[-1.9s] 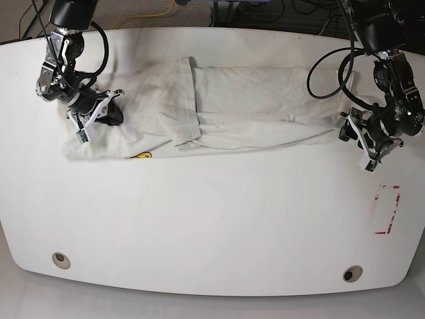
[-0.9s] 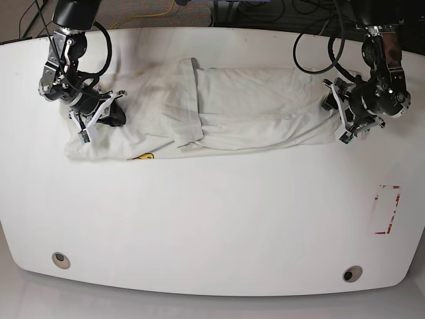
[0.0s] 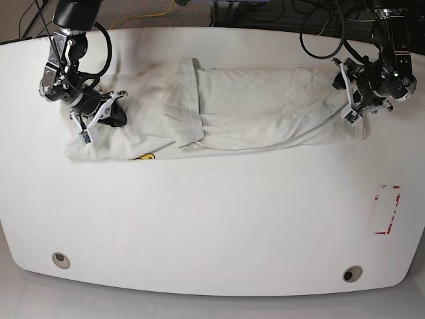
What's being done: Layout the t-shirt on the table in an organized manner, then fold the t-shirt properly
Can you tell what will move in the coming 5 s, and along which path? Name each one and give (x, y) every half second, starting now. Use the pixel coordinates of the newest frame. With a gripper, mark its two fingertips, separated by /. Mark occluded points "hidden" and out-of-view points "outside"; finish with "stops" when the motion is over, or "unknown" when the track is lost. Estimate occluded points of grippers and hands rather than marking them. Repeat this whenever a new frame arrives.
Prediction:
white t-shirt: (207, 110) (208, 110) (208, 110) (208, 110) (208, 110) (207, 111) (207, 111) (207, 111) (205, 118) (190, 118) (186, 118)
robot's left gripper: (349, 100)/(334, 89) (357, 98)/(344, 87) (355, 112)/(340, 101) (379, 127)/(365, 121) (381, 116)/(370, 117) (359, 118)/(349, 118) (340, 115)/(338, 114) (337, 121)/(336, 120) (321, 133)/(320, 131) (286, 141)/(285, 139) (259, 141)/(257, 140)

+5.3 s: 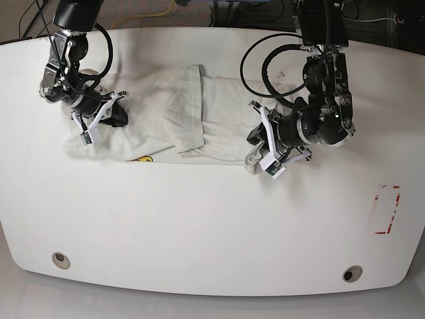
white t-shirt: (184, 118) (181, 118) (177, 118) (175, 118) (175, 118) (175, 118) (175, 118) (175, 120) (175, 120) (173, 118) (169, 114)
robot's left gripper: (251, 145)/(250, 144) (244, 148)/(242, 147) (234, 151)/(224, 141) (208, 148)/(198, 136) (237, 165)/(226, 154) (285, 160)/(274, 151) (263, 153)/(253, 145) (271, 166)/(261, 157) (260, 173)/(249, 163) (262, 163)/(252, 156) (258, 187)/(247, 176)
robot's right gripper: (124, 117)/(122, 118) (124, 118)/(122, 118) (124, 118)/(122, 118) (124, 118)/(122, 118) (124, 118)/(122, 118) (124, 118)/(122, 118) (124, 117)/(122, 118) (124, 117)/(122, 118) (124, 117)/(122, 118) (123, 118)/(121, 118) (103, 118)/(100, 119)

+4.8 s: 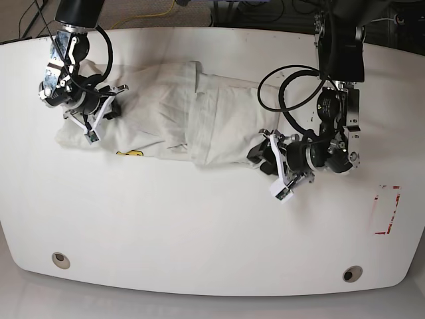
white t-shirt: (170, 114) (169, 112) (169, 112) (169, 112) (169, 112) (169, 112) (169, 112) (179, 115) (187, 118) (192, 119) (192, 119)
robot's left gripper: (259, 176)/(249, 166) (264, 155)/(253, 145) (281, 133)/(271, 124) (294, 135)/(283, 128) (301, 148)/(290, 140) (275, 155)/(264, 145) (239, 141)/(229, 130) (257, 134)/(247, 125) (273, 136)/(264, 127) stops
robot's right gripper: (114, 115)/(112, 116) (90, 125)/(70, 130) (70, 128)/(40, 125) (71, 118)/(50, 110) (68, 119)/(47, 110) (67, 119)/(47, 110) (68, 118)/(47, 109) (68, 118)/(47, 109) (76, 117)/(56, 108) (94, 119)/(75, 111) (113, 124)/(93, 117)

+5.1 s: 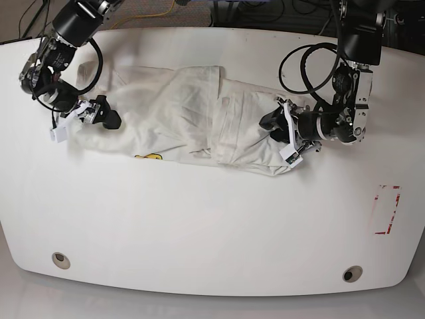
white t-shirt: (192, 119) (193, 118) (179, 122) (170, 132) (190, 134) (195, 133) (196, 133) (196, 133) (196, 133) (196, 135) (202, 136)
robot's left gripper: (273, 137)/(264, 128) (273, 137)/(264, 128) (257, 138)/(248, 128) (221, 128)/(213, 117) (227, 132)/(218, 122) (227, 134)/(218, 124) (224, 134)/(215, 124) (226, 155)/(216, 145) (232, 134)/(223, 124) (238, 128)/(229, 121) (239, 129)/(230, 121)
robot's right gripper: (116, 125)/(97, 119) (109, 114)/(107, 114) (98, 128)/(96, 128) (132, 149)/(130, 150) (180, 151)/(177, 152) (190, 142)/(188, 144) (192, 142)/(190, 144) (191, 142)/(189, 144) (191, 147)/(189, 148) (191, 152)/(189, 154) (203, 155)/(201, 157)

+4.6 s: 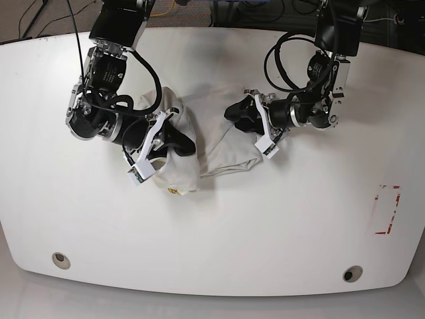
white t-shirt: (197, 136) (204, 136) (211, 136) (208, 135) (206, 135) (206, 135) (209, 135) stops
robot's left gripper: (239, 129)/(230, 121) (239, 128)/(230, 121) (243, 129)/(234, 121) (242, 129)/(233, 121) (252, 142)/(242, 134) (285, 173)/(275, 167) (362, 175)/(351, 171) (380, 162)/(369, 159) (373, 163)/(362, 159) (307, 149)/(295, 137) (259, 137)/(248, 124)
robot's right gripper: (191, 153)/(189, 155) (207, 156)/(205, 157) (230, 148)/(228, 150) (243, 138)/(218, 160) (230, 136)/(207, 159) (224, 127)/(201, 149) (227, 107)/(206, 125) (255, 99)/(236, 121) (275, 106)/(257, 128) (210, 159)/(187, 180) (176, 187)/(163, 198)

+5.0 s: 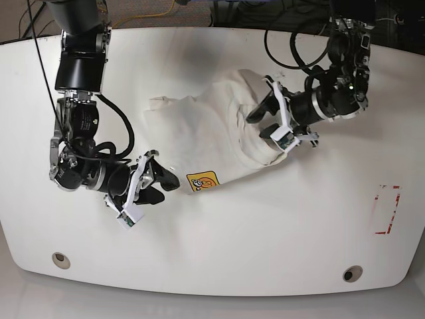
white t-shirt: (211, 134) (211, 134) (210, 132) (208, 123) (210, 118) (216, 118) (222, 118) (225, 118) stops
robot's left gripper: (259, 137)/(248, 124) (215, 126)/(205, 111) (230, 117)/(221, 102) (250, 115)/(242, 101) (256, 145)/(248, 131) (251, 177)/(242, 161) (235, 135)/(226, 120) (232, 118)/(224, 104) (262, 124)/(253, 111) (267, 147)/(256, 133) (261, 153)/(247, 143)
robot's right gripper: (176, 187)/(163, 198) (201, 188)/(189, 198) (193, 174)/(182, 182) (175, 152)/(165, 158) (179, 121)/(168, 128) (190, 125)/(178, 137) (187, 119)/(175, 130) (182, 110)/(171, 119) (185, 102)/(174, 111) (190, 110)/(178, 121) (188, 145)/(176, 157)

